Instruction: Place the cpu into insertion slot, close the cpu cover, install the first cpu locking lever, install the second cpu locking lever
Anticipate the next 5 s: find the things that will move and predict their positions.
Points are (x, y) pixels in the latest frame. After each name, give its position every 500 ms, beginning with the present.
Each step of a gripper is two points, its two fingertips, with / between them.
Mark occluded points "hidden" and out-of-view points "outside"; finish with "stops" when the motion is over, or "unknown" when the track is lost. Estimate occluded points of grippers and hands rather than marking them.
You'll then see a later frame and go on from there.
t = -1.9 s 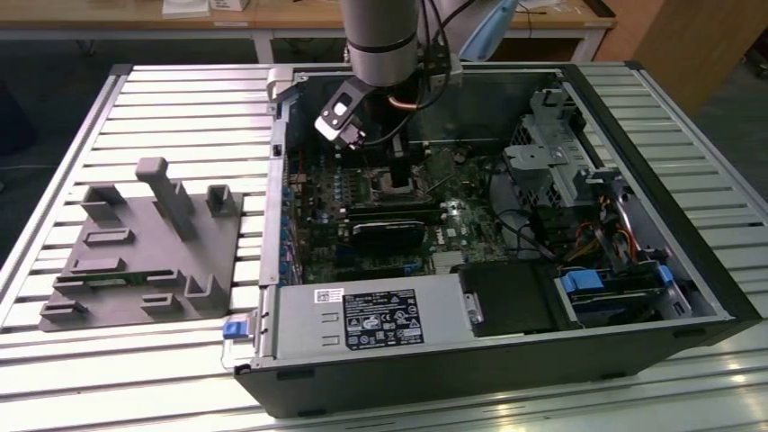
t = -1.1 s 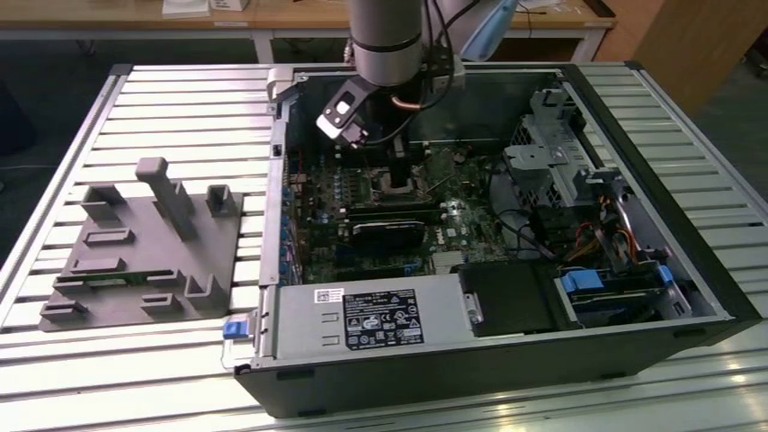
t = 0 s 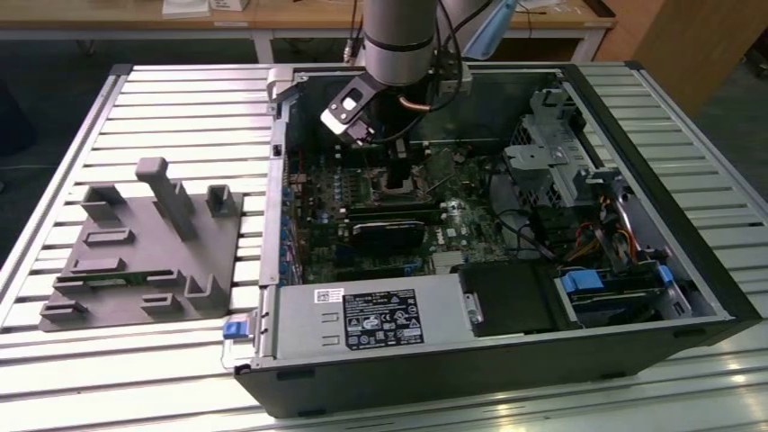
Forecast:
gripper: (395, 194)/(390, 169) (395, 193)/(390, 170) (394, 189)/(391, 175) (393, 184)/(392, 180) (392, 182)/(392, 182) (394, 182)/(394, 182) (401, 182)/(401, 182) (402, 182)/(402, 181) (403, 179)/(403, 179) stops

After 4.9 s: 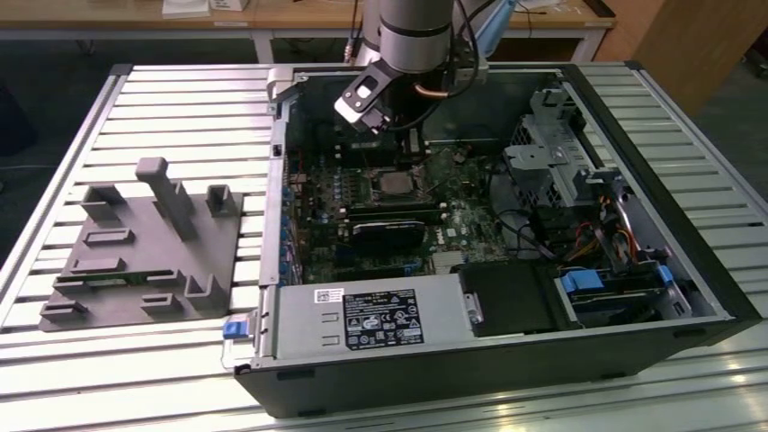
gripper: (403, 175)/(403, 175) (403, 175)/(403, 175) (403, 174)/(403, 174) (404, 171)/(404, 170) (405, 166)/(405, 165) (405, 160)/(405, 160) (406, 159)/(405, 159) (408, 159)/(408, 159) (416, 159)/(416, 158) (429, 158)/(429, 158) (443, 157)/(443, 157)

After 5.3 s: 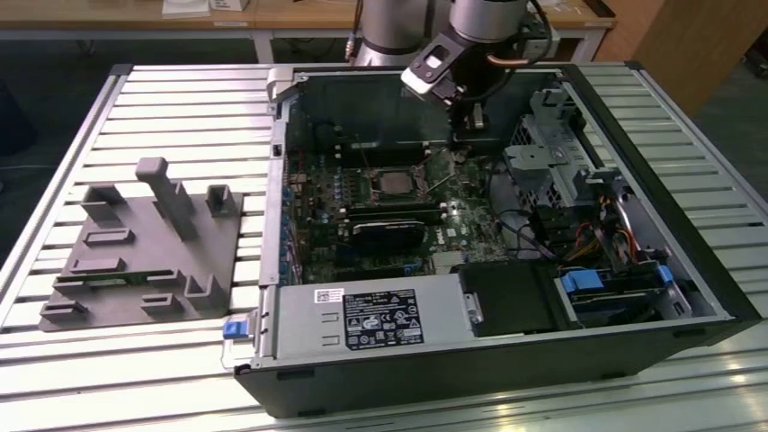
gripper: (452, 157)/(452, 156) (460, 157)/(459, 156) (461, 159)/(461, 159) (465, 162)/(465, 161) (466, 166)/(465, 165) (465, 169)/(464, 169) (464, 171)/(464, 170) (464, 171)/(464, 171) (462, 171)/(462, 171) (456, 172)/(456, 171) (454, 171)/(454, 171)

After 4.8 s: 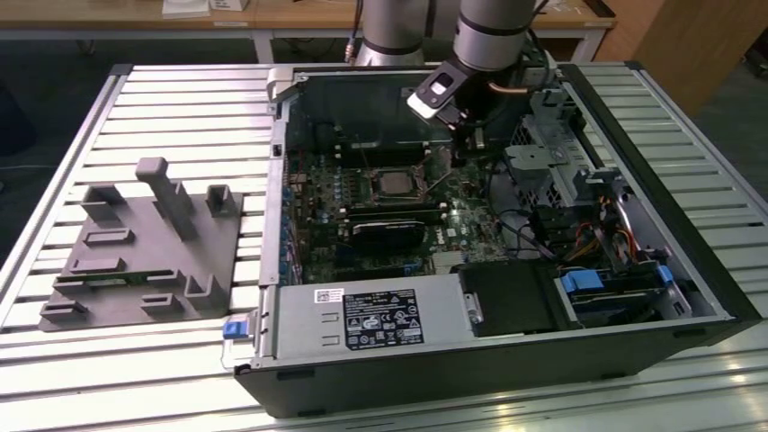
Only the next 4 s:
metal CPU socket cover: (437, 168) (436, 167) (435, 166) (432, 165) (428, 165) (423, 164) (412, 168) (397, 182) (397, 182)
gripper: (454, 171)/(454, 171) (453, 170)/(453, 170) (452, 169)/(452, 168) (447, 168)/(447, 168) (441, 168)/(441, 168) (434, 168)/(434, 168) (427, 169)/(427, 169) (421, 169)/(421, 169) (415, 170)/(415, 169)

